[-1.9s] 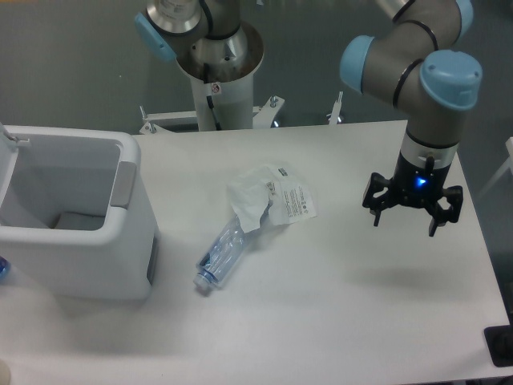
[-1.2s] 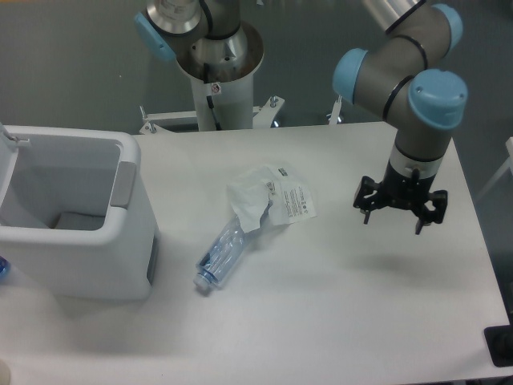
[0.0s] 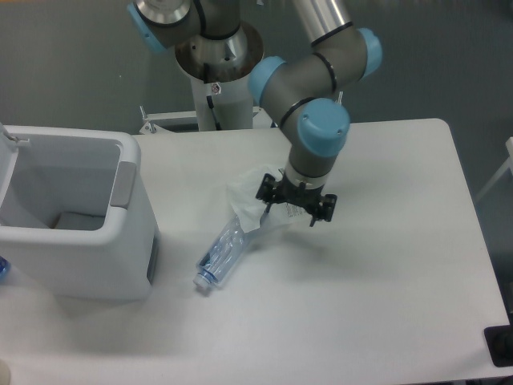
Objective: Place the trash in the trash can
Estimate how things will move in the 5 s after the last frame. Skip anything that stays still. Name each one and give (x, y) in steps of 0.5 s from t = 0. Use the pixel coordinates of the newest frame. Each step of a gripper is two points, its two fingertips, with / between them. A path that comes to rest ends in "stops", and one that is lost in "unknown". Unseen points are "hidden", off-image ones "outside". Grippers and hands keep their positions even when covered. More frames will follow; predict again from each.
white plastic wrapper: (271, 197) (271, 197) (271, 197) (271, 197) (271, 198) (271, 200) (271, 202) (274, 207) (253, 209) (199, 184) (137, 144)
gripper: (308, 223)/(268, 210) (289, 227)/(247, 219) (272, 228)/(230, 224) (280, 222)/(238, 223) (266, 226)/(250, 226) (260, 226)/(260, 226) (265, 227)/(265, 227) (276, 222)/(276, 222) (257, 213)/(257, 213) (195, 178)/(195, 178) (136, 118)/(136, 118)

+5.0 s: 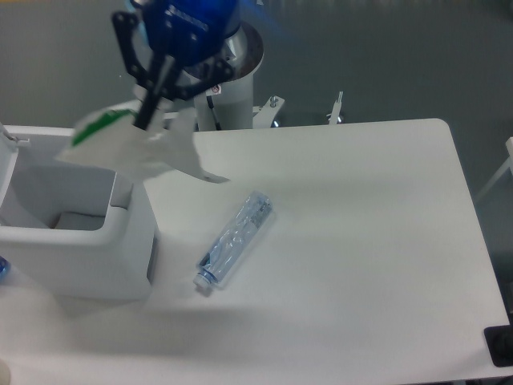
white plastic wrapper: (137, 144) (92, 150) (57, 164) (63, 208) (68, 214) stops
gripper: (136, 118)/(136, 118) (49, 133)/(49, 133) (54, 152)/outside (76, 160)/(3, 115) (218, 190)/(153, 168) (261, 244)/(205, 231) (294, 262)/(244, 258) (275, 256)/(228, 248) (253, 262)/(210, 252) (242, 267)/(201, 256) (237, 278)/(196, 266)

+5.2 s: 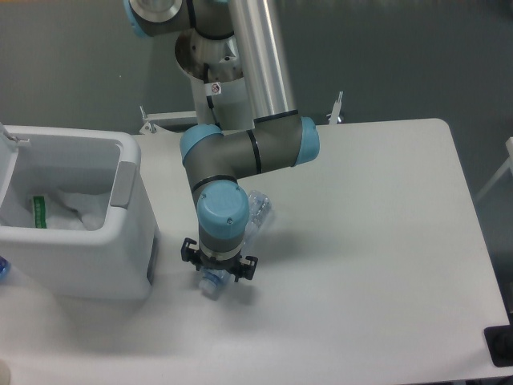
clear plastic bottle: (236, 241) (237, 245) (246, 255) (255, 265) (265, 261) (245, 253) (179, 213) (87, 161) (58, 177) (86, 225) (97, 229)
gripper: (237, 278)/(199, 267) (234, 282)/(205, 274) (236, 290)/(210, 283) (248, 296)/(224, 290) (264, 286)/(242, 282) (247, 272)/(221, 266) (172, 212)/(141, 199) (59, 137)/(26, 115) (24, 154)/outside (47, 166)/outside (231, 217)/(166, 184)

